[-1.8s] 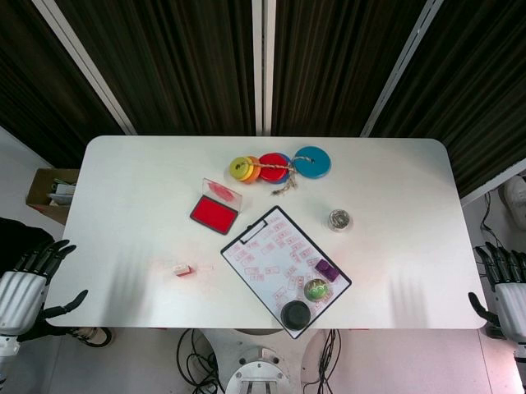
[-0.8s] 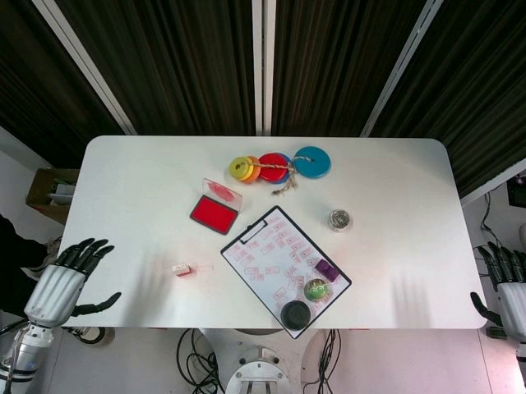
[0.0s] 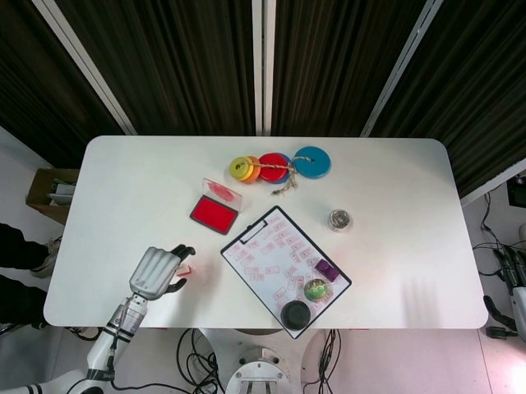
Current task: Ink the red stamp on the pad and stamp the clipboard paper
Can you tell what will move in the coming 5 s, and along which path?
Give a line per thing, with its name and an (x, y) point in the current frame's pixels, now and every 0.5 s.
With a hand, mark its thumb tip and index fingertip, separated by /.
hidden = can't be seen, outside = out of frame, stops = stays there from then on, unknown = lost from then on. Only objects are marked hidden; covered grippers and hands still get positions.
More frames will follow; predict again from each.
small red stamp: (182, 270) (182, 270) (182, 270) (181, 270) (181, 269) (182, 268) (182, 268) (183, 267) (185, 264) (196, 250) (222, 225)
left robot hand: (185, 280)/(194, 252) (187, 275)/(194, 251) (181, 274)/(187, 251) (176, 273)/(182, 252) (180, 272)/(185, 255) (181, 271)/(185, 257) (181, 271)/(185, 257) (182, 271)/(185, 258) (185, 267)/(188, 256) (197, 254)/(198, 242) (223, 229)/(225, 217)

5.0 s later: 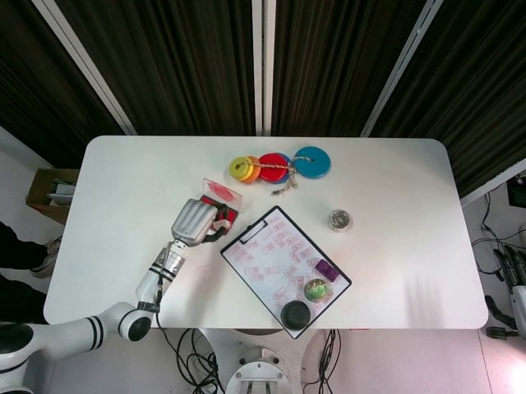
small red stamp: (222, 225) (215, 213) (215, 214) (215, 214) (223, 219) (249, 245) (264, 258) stops
left robot hand: (223, 229)/(225, 217) (216, 217)/(218, 205) (216, 217)/(218, 206) (217, 217)/(218, 206) (224, 222)/(226, 210) (251, 248)/(254, 237) (267, 262)/(271, 252) stops

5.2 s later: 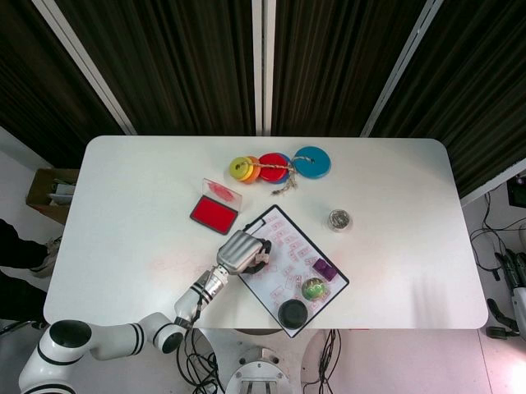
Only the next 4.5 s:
small red stamp: (261, 259) (264, 254) (212, 251) (183, 254) (177, 260) stops
left robot hand: (263, 263)/(268, 251) (265, 259)/(269, 247) (213, 255)/(214, 244) (184, 259)/(184, 247) (178, 264)/(179, 253) (178, 266)/(178, 255) (177, 266)/(178, 255) (176, 264)/(182, 254) (168, 264)/(173, 242) (155, 263)/(158, 226)
right robot hand: (489, 300)/(496, 254) (487, 297)/(493, 251) (480, 298)/(485, 252) (482, 296)/(488, 250) (484, 295)/(491, 249) (482, 296)/(488, 250) (480, 296)/(486, 250) (481, 296)/(487, 250) (484, 296)/(490, 249) (487, 295)/(493, 248)

